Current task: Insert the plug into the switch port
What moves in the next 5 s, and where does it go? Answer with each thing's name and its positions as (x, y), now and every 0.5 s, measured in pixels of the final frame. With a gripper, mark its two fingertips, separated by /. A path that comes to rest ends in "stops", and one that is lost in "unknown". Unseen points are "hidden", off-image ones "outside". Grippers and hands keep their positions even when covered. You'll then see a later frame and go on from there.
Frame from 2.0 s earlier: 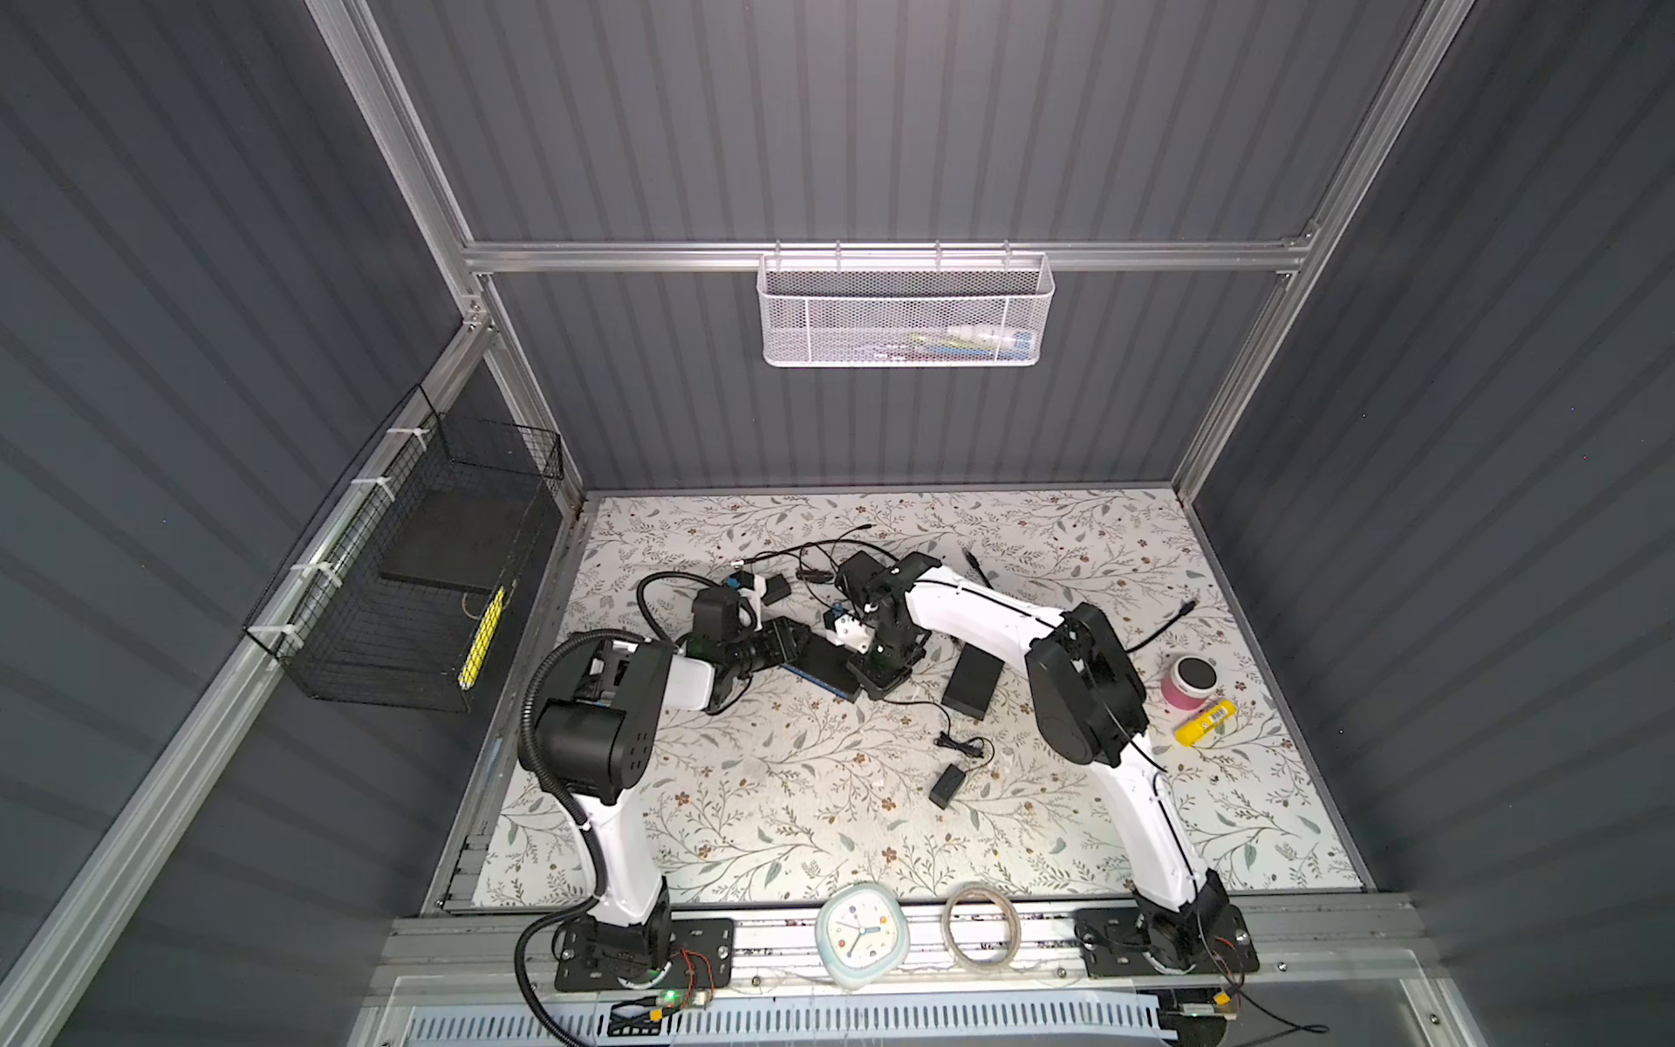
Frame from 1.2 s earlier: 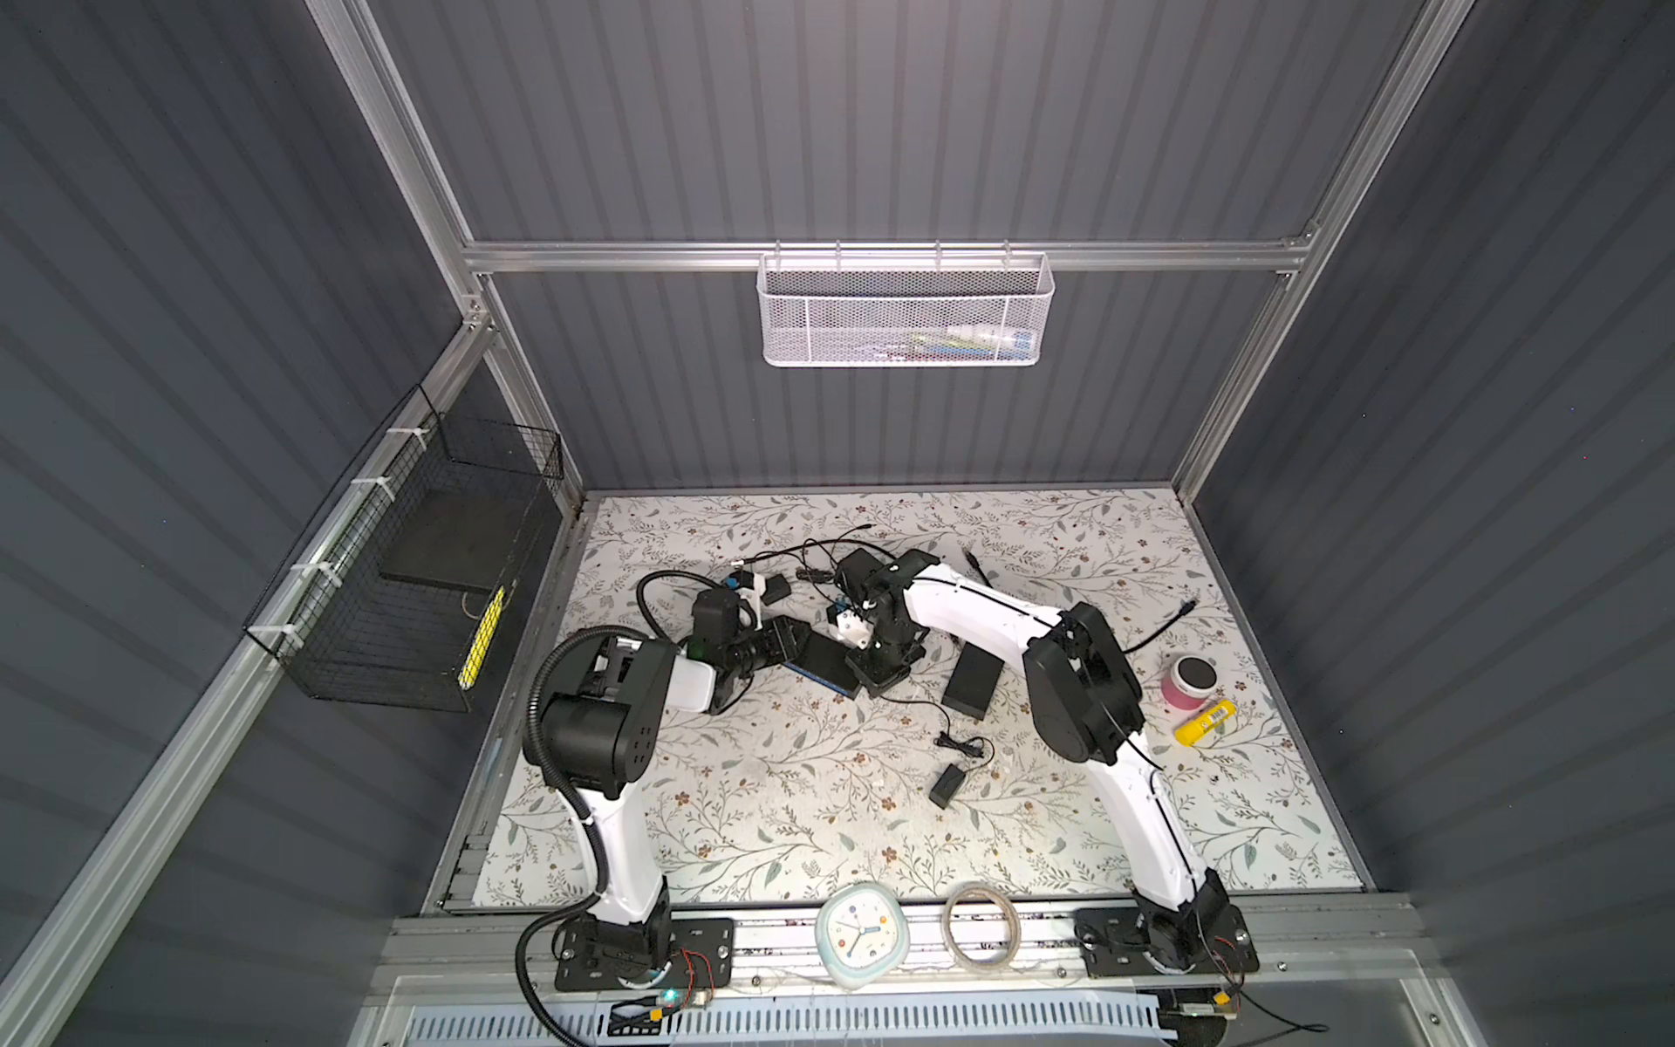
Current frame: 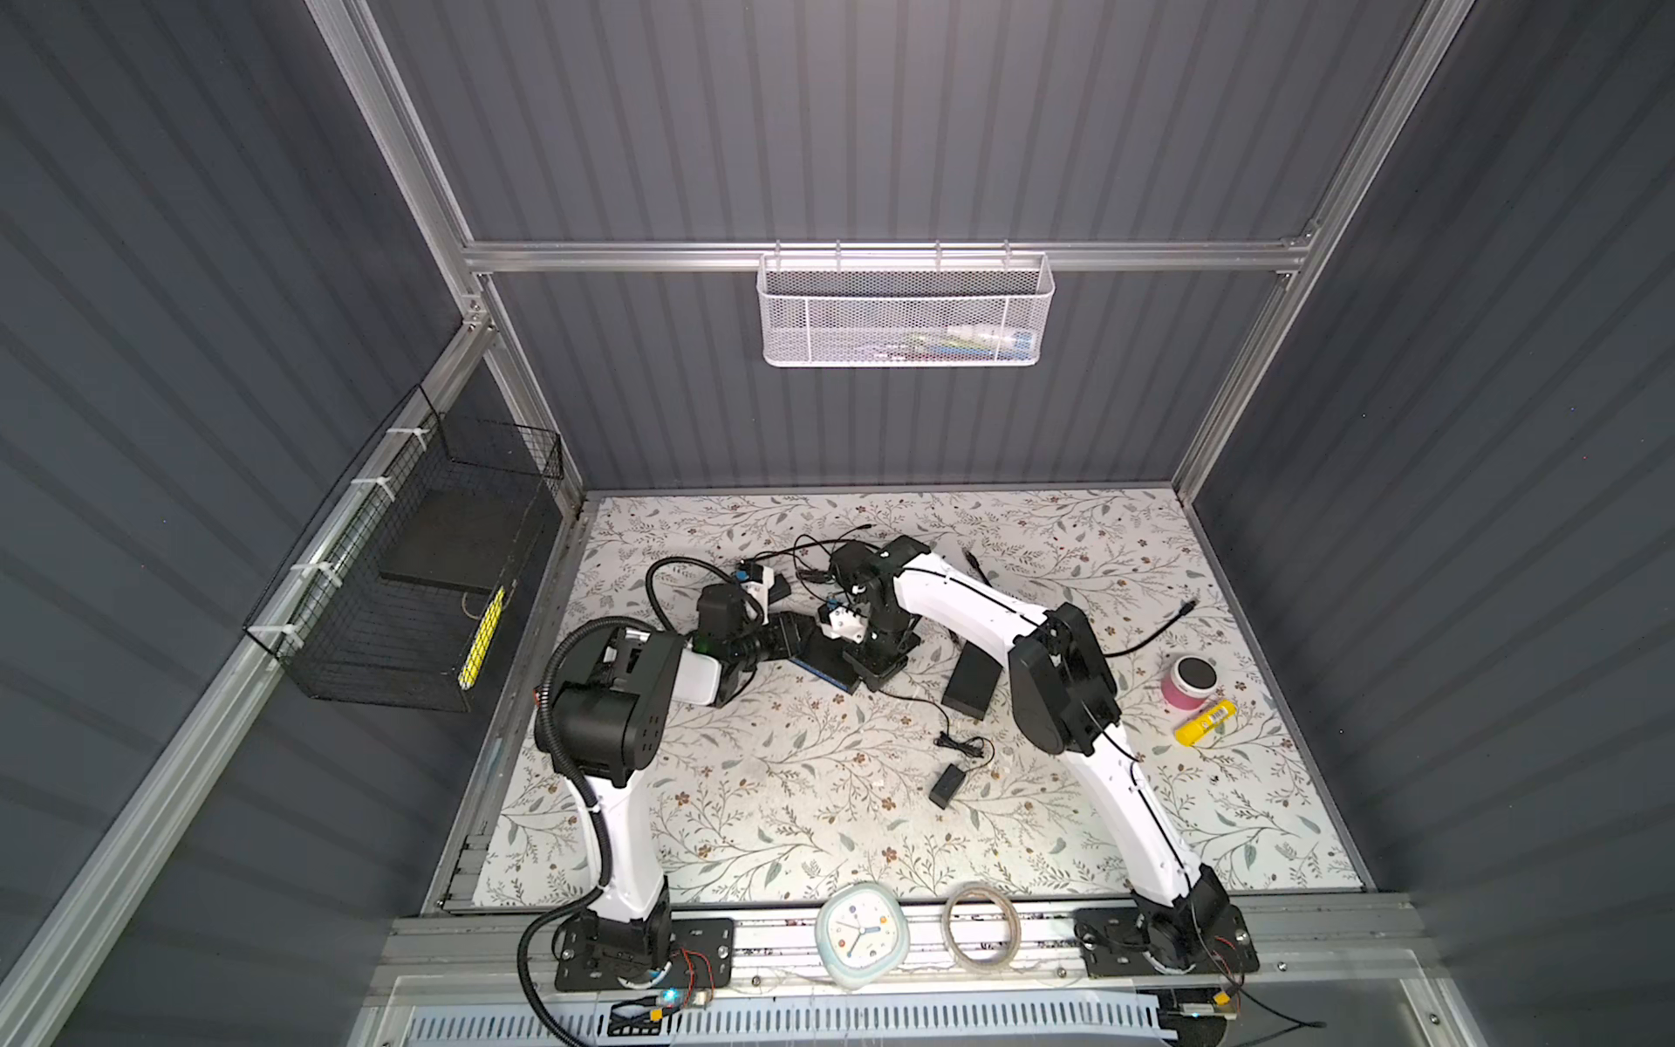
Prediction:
black network switch with blue ports: (822, 657) (827, 659) (834, 661) (845, 666) (852, 672) (836, 679) stops
robot's left gripper: (800, 634)/(818, 631) (805, 634)/(823, 632) (815, 635)/(833, 634) (824, 638)/(842, 638) (832, 641)/(850, 641) (805, 652)/(821, 647) (796, 670)/(814, 661) stops
robot's right gripper: (868, 689)/(868, 689) (869, 694)/(870, 694) (876, 698)/(877, 697) (884, 700)/(884, 700) (895, 705)/(896, 705) (875, 701)/(887, 691) (891, 681)/(904, 672) (895, 716)/(906, 703) (893, 723)/(901, 713) stops

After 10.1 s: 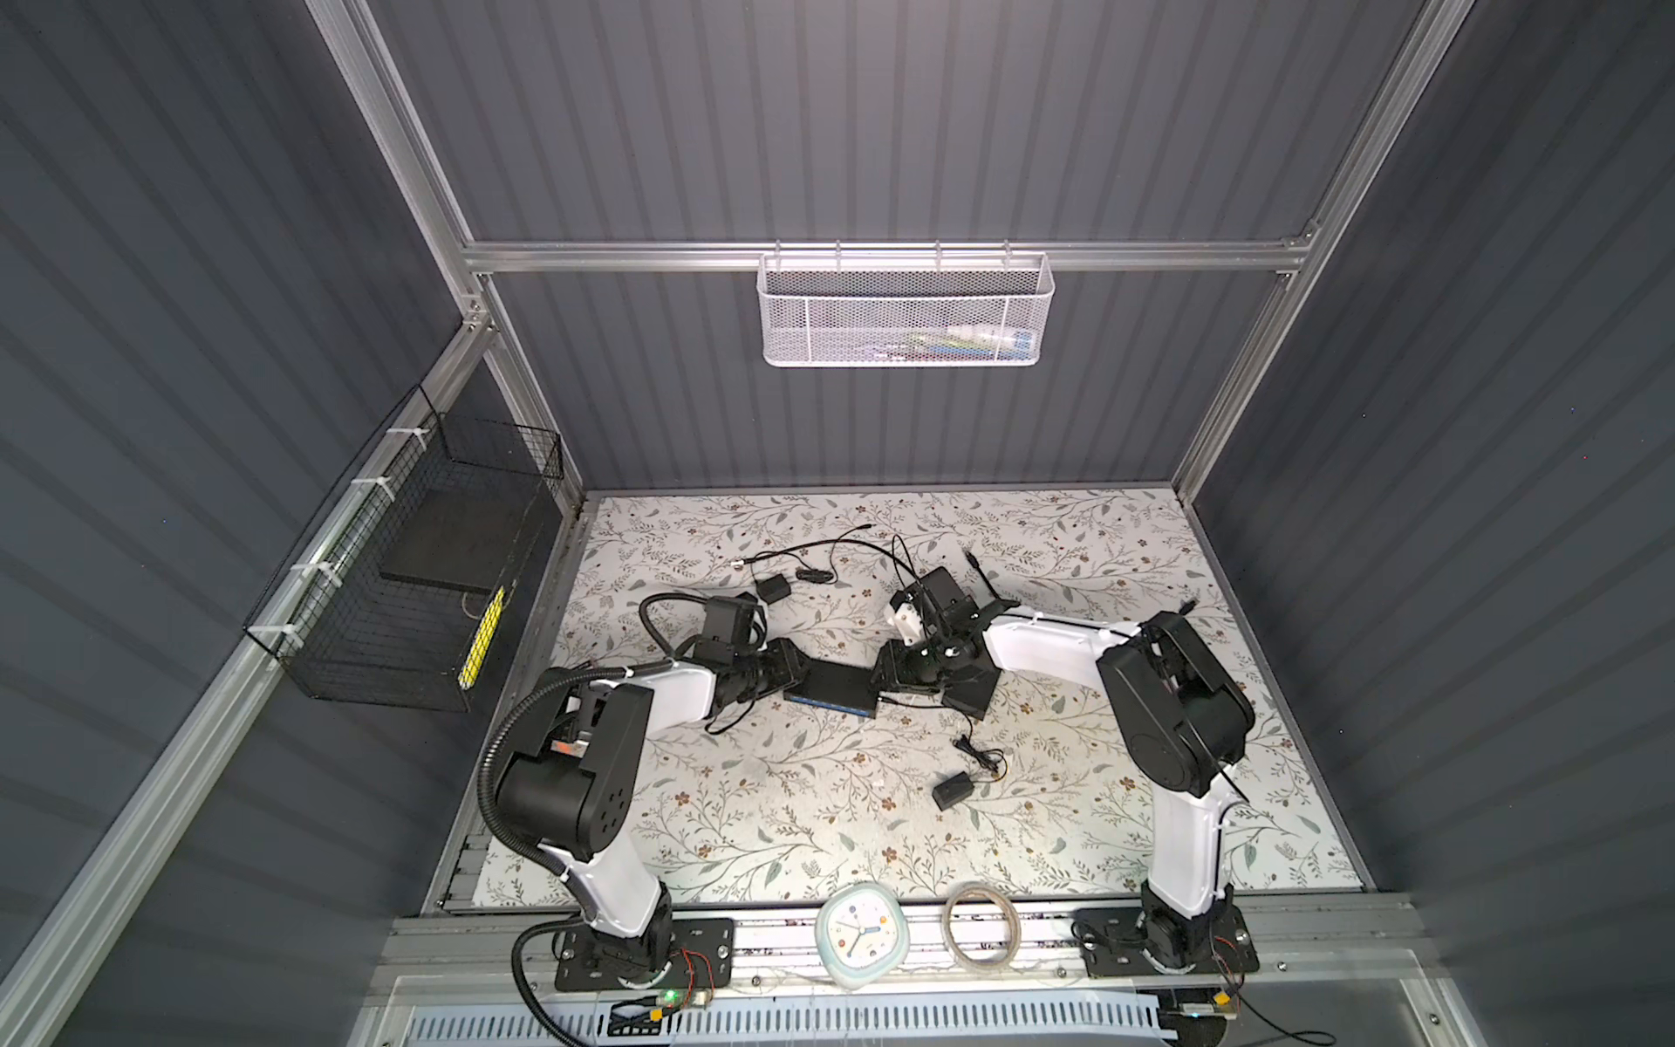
black network switch with blue ports: (835, 686) (822, 686) (822, 686) (823, 686) (825, 685) (830, 683) (832, 683) (829, 682) (827, 681) (814, 683) (793, 688)
robot's right gripper: (868, 685)/(889, 687) (856, 683)/(867, 685) (868, 671)/(883, 667) (889, 696)/(899, 685) (884, 707)/(891, 698) (888, 704)/(889, 702) (892, 703)/(892, 701) (890, 703)/(891, 702) (882, 704)/(883, 703) (876, 710)/(878, 709) (853, 700)/(854, 699)

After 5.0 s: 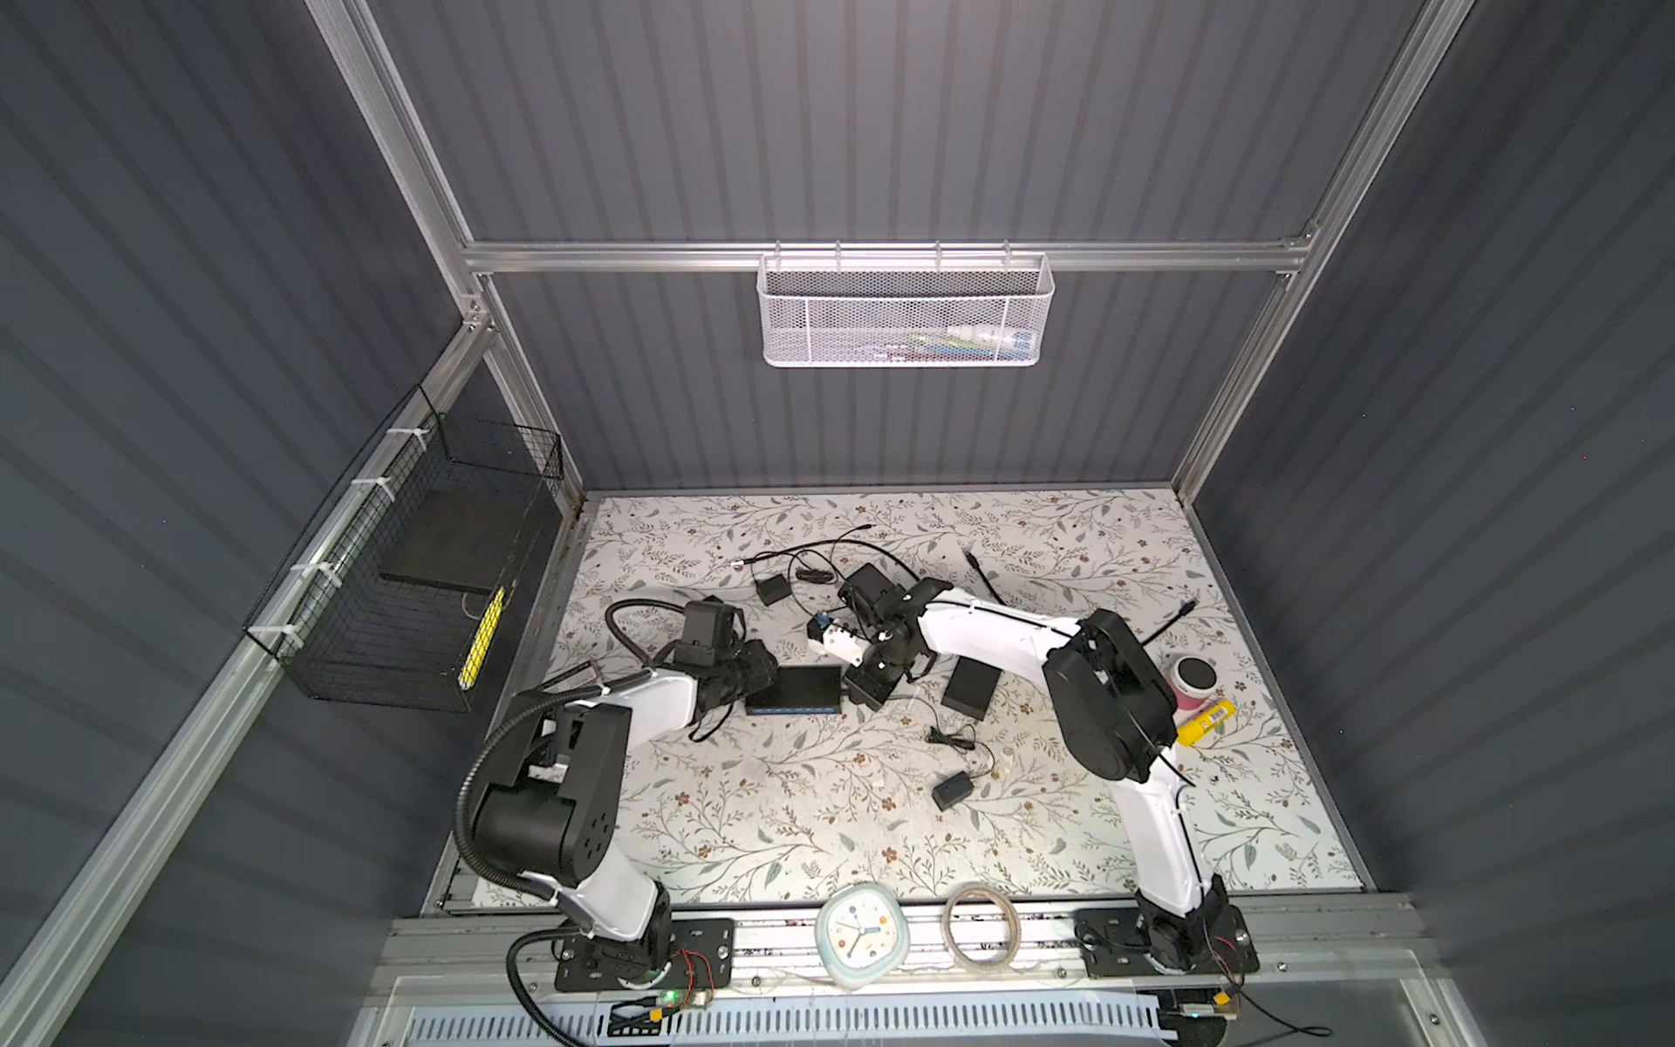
black network switch with blue ports: (793, 688) (735, 673) stops
black power adapter with cord: (950, 759) (913, 743) (908, 741) (909, 741) (913, 743) (877, 657) (830, 637) (830, 648) (842, 660) (858, 667) (858, 667)
robot's left gripper: (755, 675)/(778, 664) (682, 708)/(722, 683) (671, 669)/(712, 647) (679, 665)/(718, 643) (674, 660)/(710, 637) (687, 655)/(721, 632) (696, 652)/(728, 630) (699, 655)/(730, 634) (690, 647)/(722, 625) stops
robot's right gripper: (853, 700)/(854, 699) (778, 689)/(785, 677) (862, 661)/(888, 638) (920, 729)/(950, 717) (930, 739)/(930, 739) (868, 628)/(868, 628) (805, 610)/(806, 610) (788, 657)/(809, 646) (870, 590)/(901, 577) (930, 636)/(956, 626) (945, 636)/(954, 633)

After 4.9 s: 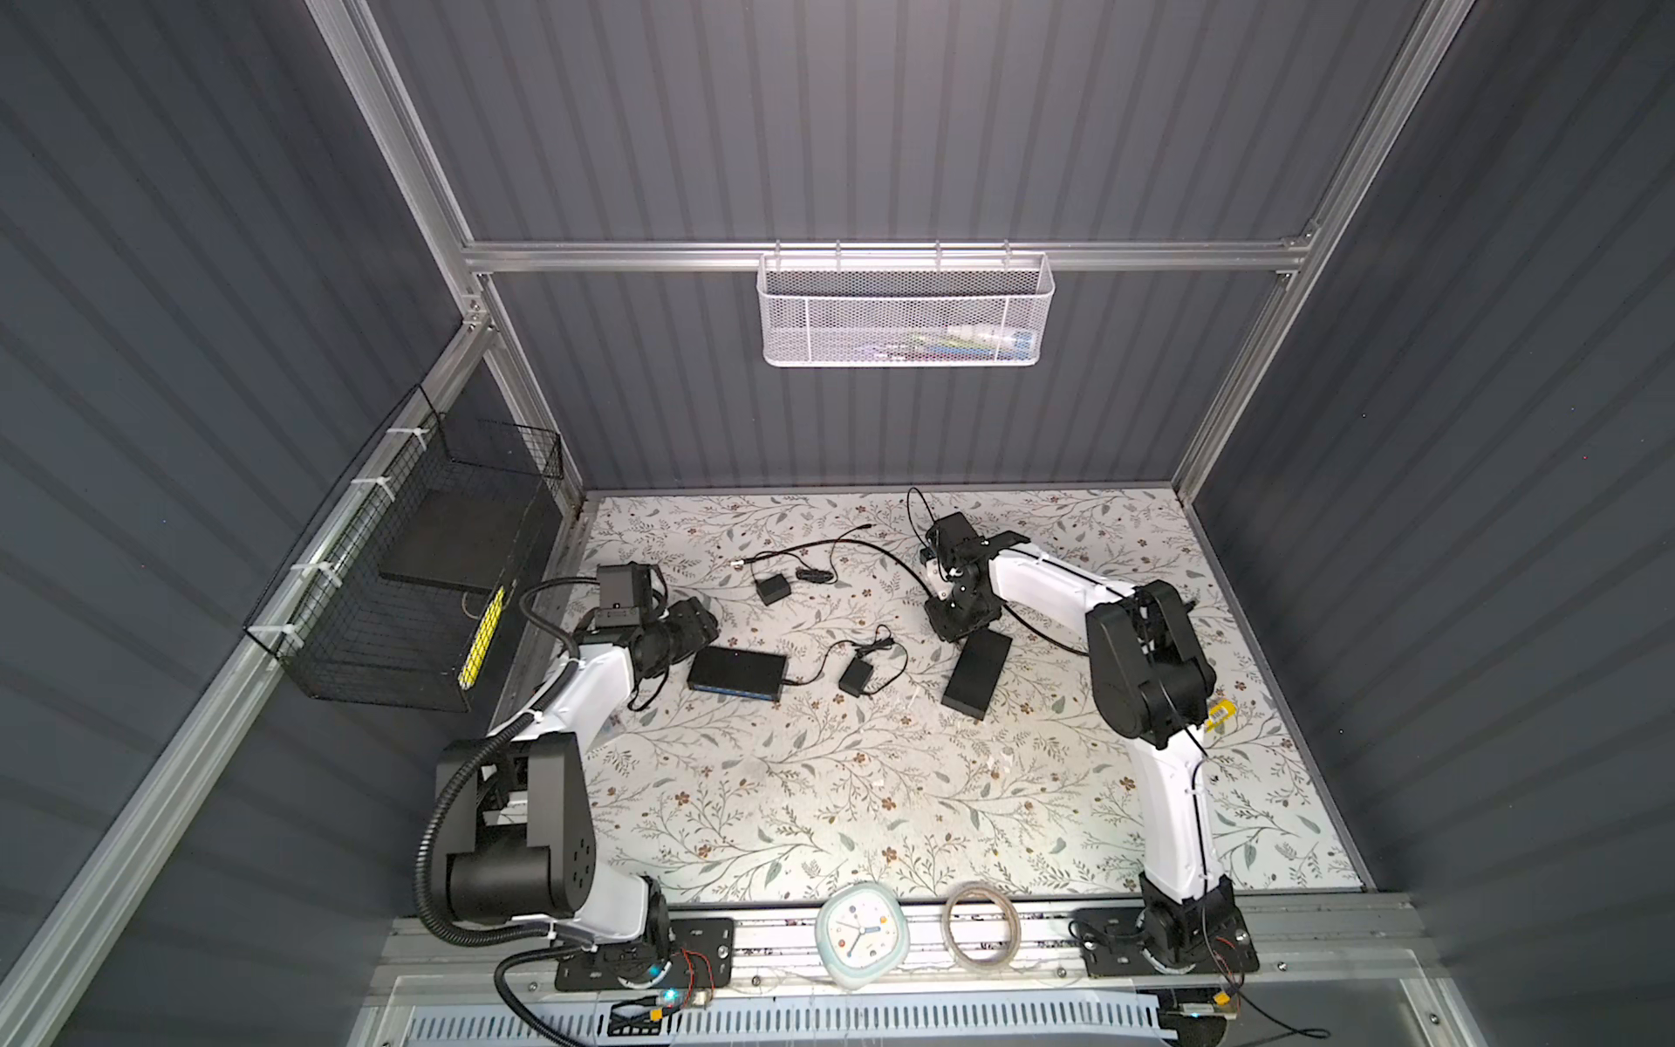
black ethernet cable: (879, 550) (870, 549) (908, 556) (986, 591) (1012, 601) (1015, 602) (1015, 602) (1015, 605) (1022, 609) (1027, 620) (1000, 668)
robot's left gripper: (680, 644)/(714, 621) (680, 642)/(714, 620) (680, 640)/(714, 618) (687, 640)/(719, 618) (691, 641)/(723, 619) (700, 633)/(731, 614) (703, 638)/(734, 619) (703, 639)/(734, 620) (704, 638)/(735, 619) (708, 634)/(737, 616) (711, 627)/(740, 608)
robot's right gripper: (943, 636)/(954, 631) (951, 631)/(954, 630) (977, 573)/(980, 571) (1113, 665)/(1117, 664) (1038, 616)/(1068, 604) (978, 603)/(999, 587) (1010, 593)/(1029, 583) (1011, 598)/(1020, 594) (1026, 596)/(1026, 596) (1060, 581)/(1061, 581) (1046, 601)/(1047, 600)

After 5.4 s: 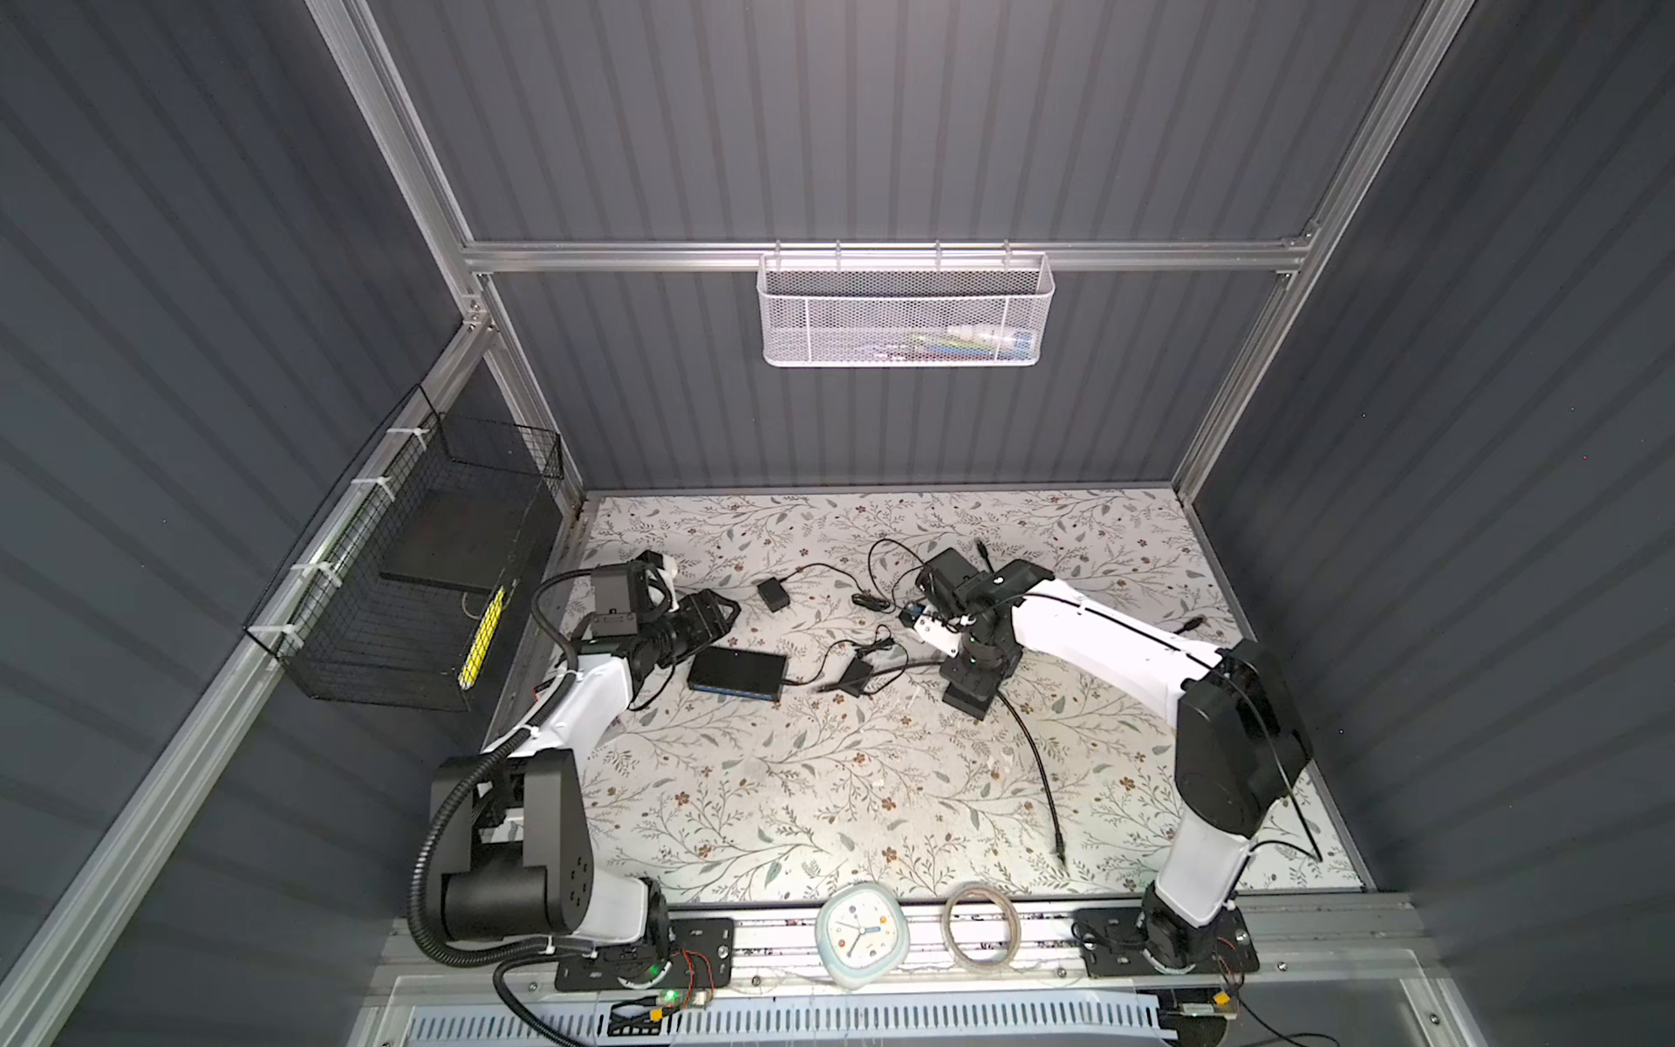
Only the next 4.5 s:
black ethernet cable: (979, 707) (989, 725) (989, 725) (989, 725) (988, 726) (984, 729) (971, 728) (945, 717) stops
robot's left gripper: (709, 627)/(737, 608) (706, 628)/(735, 609) (706, 632)/(735, 612) (678, 663)/(701, 637) (665, 667)/(684, 638) (663, 663)/(683, 635) (673, 655)/(692, 630) (748, 626)/(762, 617) (772, 620)/(783, 616) (788, 619)/(794, 617)
robot's right gripper: (974, 674)/(975, 673) (967, 706)/(972, 695) (932, 691)/(941, 669) (835, 705)/(840, 684) (832, 711)/(835, 693) (829, 703)/(830, 700) (821, 675)/(821, 672) (811, 624)/(811, 621) (807, 640)/(807, 638) (804, 642)/(804, 640)

